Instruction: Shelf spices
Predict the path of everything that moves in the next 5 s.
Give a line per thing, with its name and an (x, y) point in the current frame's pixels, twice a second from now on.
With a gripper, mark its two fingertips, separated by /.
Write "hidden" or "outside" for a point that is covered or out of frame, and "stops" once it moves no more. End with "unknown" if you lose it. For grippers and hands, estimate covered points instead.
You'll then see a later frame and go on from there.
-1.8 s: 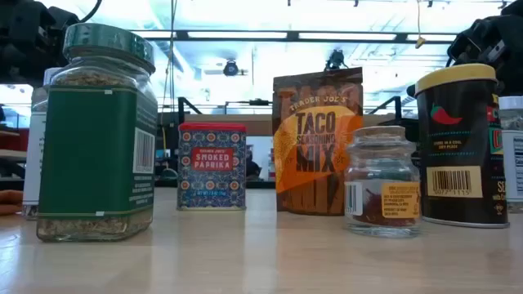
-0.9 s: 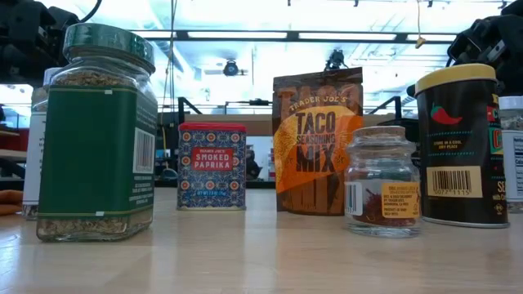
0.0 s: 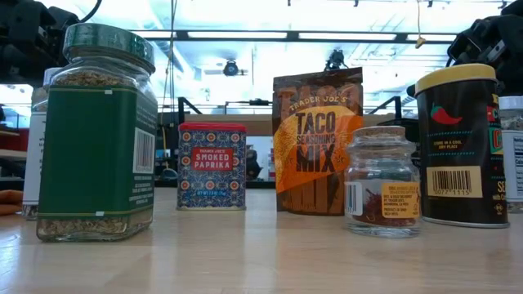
robot's right gripper: (407, 94)/(407, 95) (407, 94)/(407, 95) (407, 94)/(407, 95) (407, 94)/(407, 95) (407, 94)/(407, 95) (407, 94)/(407, 95) (407, 94)/(407, 95) (405, 84)/(405, 85) (405, 84)/(404, 85) (401, 86)/(401, 86) (395, 79)/(395, 79)

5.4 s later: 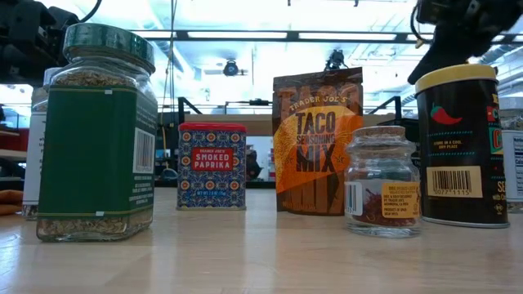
robot's right gripper: (410, 81)/(410, 81) (463, 66)/(463, 66) (471, 66)/(474, 67) (444, 66)/(466, 73) (473, 98)/(512, 101) (467, 95)/(506, 99) (477, 95)/(512, 97) (487, 108)/outside (482, 90)/(520, 91) (481, 88)/(521, 90) (466, 86)/outside

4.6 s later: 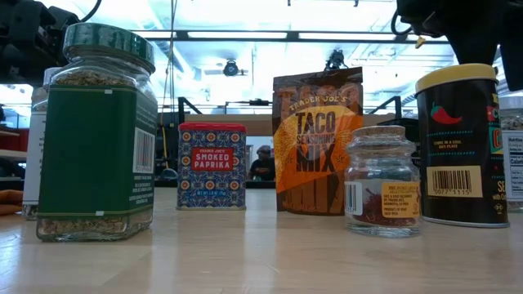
white-lidded glass spice jar: (507, 154) (507, 154) (507, 154) (507, 154) (505, 154) (500, 154) (408, 67) (376, 69) hidden hidden hidden
robot's right gripper: (482, 88)/(521, 89) (465, 86)/outside (475, 100)/outside (478, 151)/outside (488, 166)/outside (472, 146)/(501, 148) (415, 72)/(430, 78) (373, 64)/(376, 68) (351, 93)/(349, 94) (349, 96)/(345, 101) (357, 106)/(353, 111)

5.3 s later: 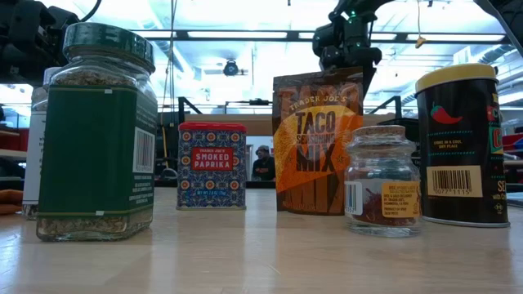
robot's right gripper: (358, 105)/(352, 111) (362, 95)/(357, 100) (361, 74)/(369, 79) (352, 36)/(360, 44) (324, 0)/(332, 14) outside (191, 14)/(199, 31) (200, 71)/(207, 84) (209, 120)/(211, 132) (195, 115)/(202, 131) (188, 105)/(207, 130)

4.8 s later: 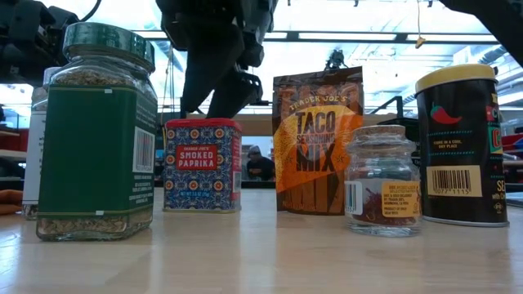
smoked paprika tin: (203, 166) (202, 165) (208, 164) (220, 163) (226, 167) (227, 167) (227, 167) (227, 167) (227, 167) (227, 167) (232, 167)
robot's right gripper: (188, 106)/(208, 132) (196, 119)/(213, 135) (201, 140)/(219, 155) (211, 119)/(228, 134) (210, 115)/(226, 127) (209, 114)/(226, 126) (206, 108)/(222, 123) (203, 108)/(220, 122) (200, 110)/(220, 122) (201, 112)/(223, 124) (229, 166)/(249, 166)

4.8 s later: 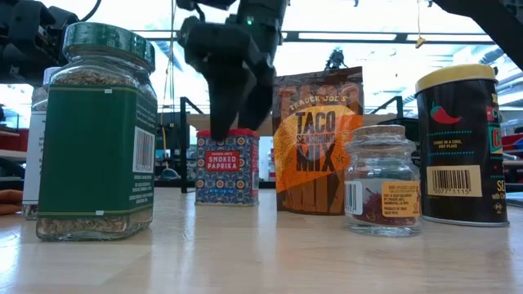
smoked paprika tin: (227, 167) (240, 167) (250, 131) (265, 82) (283, 88) hidden hidden hidden hidden hidden hidden
robot's right gripper: (218, 142)/(240, 149) (220, 169)/(236, 170) (243, 123)/(251, 130) (263, 74)/(267, 81) (287, 99)/(287, 102) (299, 107)/(299, 110) (301, 107)/(300, 110) (303, 96)/(301, 99) (299, 95)/(298, 98) (301, 90)/(299, 92) (307, 58)/(309, 68)

